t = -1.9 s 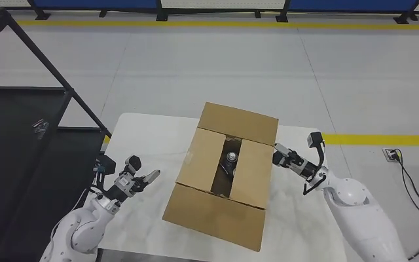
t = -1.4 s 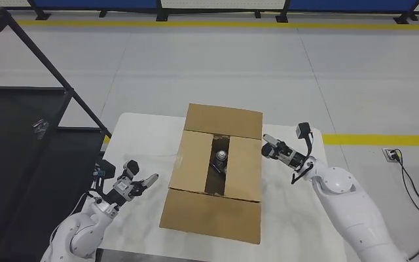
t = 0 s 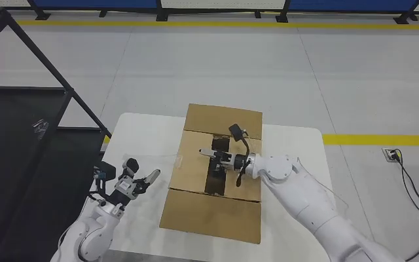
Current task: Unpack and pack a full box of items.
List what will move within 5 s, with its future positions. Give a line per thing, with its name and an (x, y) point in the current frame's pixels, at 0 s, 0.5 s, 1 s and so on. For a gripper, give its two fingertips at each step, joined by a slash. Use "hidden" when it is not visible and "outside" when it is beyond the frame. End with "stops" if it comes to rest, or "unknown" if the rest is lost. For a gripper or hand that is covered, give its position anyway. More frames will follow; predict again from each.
robot's left gripper: (131, 160)/(159, 171) (142, 166)/(167, 187) (148, 165)/(176, 187) (139, 159)/(169, 172) (122, 167)/(152, 174) (119, 174)/(148, 177) (110, 156)/(143, 163) (162, 145)/(188, 163) (210, 164)/(233, 171) (226, 170)/(247, 173) (236, 161)/(255, 171)
robot's right gripper: (200, 150)/(211, 162) (197, 137)/(201, 151) (180, 131)/(185, 140) (171, 143)/(174, 149) (208, 127)/(201, 128) (244, 118)/(229, 116) (249, 125)/(232, 118) (280, 152)/(260, 131) (320, 165)/(298, 145) (325, 163)/(302, 145) (331, 161)/(306, 143)

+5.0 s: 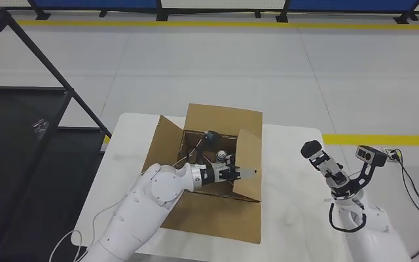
small spray can: (221, 159) (221, 159) (221, 159) (221, 159) (221, 159) (221, 159) (221, 159) (220, 157) (219, 154) (289, 132) (314, 160)
metal rod with black band: (223, 176) (223, 176) (223, 176) (223, 176) (223, 176) (223, 176) (223, 176) (221, 177) (219, 179) (211, 184) (213, 183)
robot's left gripper: (236, 161)/(255, 171) (261, 166)/(285, 185) (272, 171)/(300, 190) (275, 161)/(303, 178) (247, 123)/(273, 139) (153, 114)/(169, 122) (107, 138)/(113, 143) stops
robot's right gripper: (331, 161)/(306, 143) (354, 173)/(326, 155) (389, 185)/(358, 166) (391, 185)/(361, 168) (318, 163)/(319, 142) (232, 170)/(251, 143) (206, 171)/(230, 150) (207, 165)/(232, 150) (211, 152)/(218, 147) (283, 128)/(294, 125) (312, 155)/(321, 155)

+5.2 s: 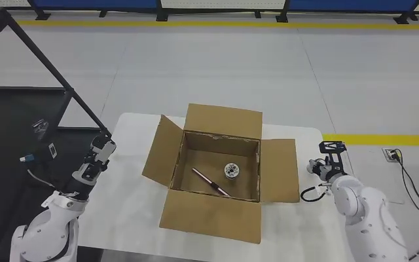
round metal part with holes: (232, 171) (232, 171) (232, 171) (232, 171) (232, 171) (229, 167) (251, 160) (297, 168) (312, 191) (310, 197) (312, 196)
robot's left gripper: (107, 139)/(112, 144) (107, 139)/(112, 144) (107, 141)/(113, 146) (105, 148)/(111, 153) (105, 148)/(111, 153) (105, 148)/(111, 153) (105, 148)/(111, 153) (105, 148)/(111, 153) (105, 148)/(111, 153) (105, 148)/(111, 153) (109, 150)/(117, 156)
robot's right gripper: (312, 160)/(321, 160) (303, 163)/(329, 163) (284, 129)/(330, 115) (207, 183)/(229, 155) (218, 177)/(242, 156) (221, 171)/(231, 164) (233, 160)/(244, 151) (306, 172)/(321, 171) (310, 192)/(323, 194) (302, 188)/(334, 191) (266, 148)/(303, 132)

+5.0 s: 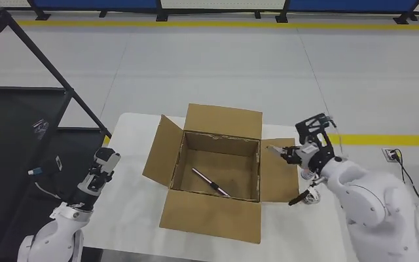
metal rod with black band: (212, 183) (212, 183) (212, 183) (212, 183) (214, 182) (220, 179) (219, 171) (214, 160) (213, 145) (213, 141) (213, 141)
robot's left gripper: (109, 150)/(117, 156) (100, 155)/(105, 158) (95, 155)/(95, 153) (93, 150)/(90, 147) (92, 148)/(88, 144) (94, 148)/(91, 144) (94, 149)/(92, 146) (98, 148)/(97, 147) (107, 149)/(108, 151) (106, 149)/(108, 151) (111, 152)/(116, 155)
robot's right gripper: (266, 148)/(303, 132) (194, 178)/(218, 154) (196, 186)/(219, 163) (203, 188)/(218, 169) (212, 181)/(219, 172) (213, 181)/(221, 171) (219, 177)/(220, 177) (208, 167)/(209, 167) (210, 141)/(211, 140) stops

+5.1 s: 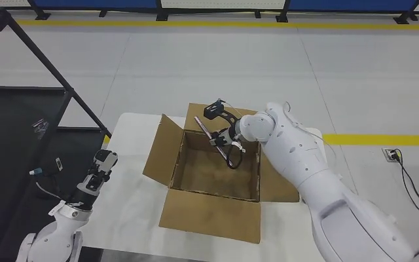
metal rod with black band: (213, 141) (206, 151) (206, 151) (206, 151) (206, 151) (206, 151) (206, 151) (204, 149) (203, 144) (201, 136) (199, 129)
robot's left gripper: (108, 153)/(114, 155) (109, 153)/(115, 155) (110, 153)/(115, 155) (105, 154)/(110, 156) (103, 156)/(108, 157) (99, 158)/(105, 161) (96, 160)/(101, 162) (94, 160)/(98, 162) (98, 159)/(102, 162) (104, 158)/(109, 162) (108, 157)/(113, 160)
robot's right gripper: (210, 142)/(212, 141) (212, 141)/(213, 141) (208, 152)/(209, 152) (201, 165)/(221, 141) (194, 172)/(215, 147) (195, 167)/(215, 145) (201, 157)/(208, 150) (203, 152)/(203, 151) (200, 150)/(201, 149) (198, 145)/(198, 144) (199, 134)/(199, 133)

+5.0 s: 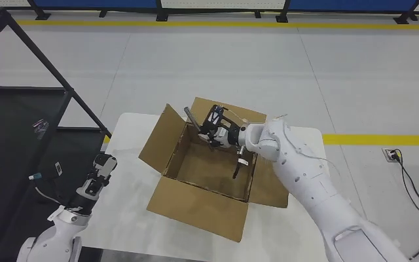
metal rod with black band: (199, 129) (247, 136) (296, 142) (308, 160) (297, 186) (292, 196) (293, 196) (280, 194) stops
robot's left gripper: (108, 157)/(113, 160) (117, 155)/(123, 159) (122, 154)/(131, 159) (95, 150)/(115, 150) (102, 146)/(122, 148) (101, 147)/(121, 149) (99, 148)/(119, 149) (101, 149)/(121, 150) (100, 149)/(121, 150) (97, 150)/(118, 151) (94, 150)/(115, 151)
robot's right gripper: (199, 134)/(199, 133) (263, 137)/(264, 136) (314, 145)/(315, 145) (304, 169)/(305, 169) (291, 192)/(292, 192) (289, 193)/(290, 193) (288, 192)/(295, 193) (286, 187)/(301, 190) (292, 171)/(310, 176) (288, 154)/(308, 160) (275, 155)/(294, 158)

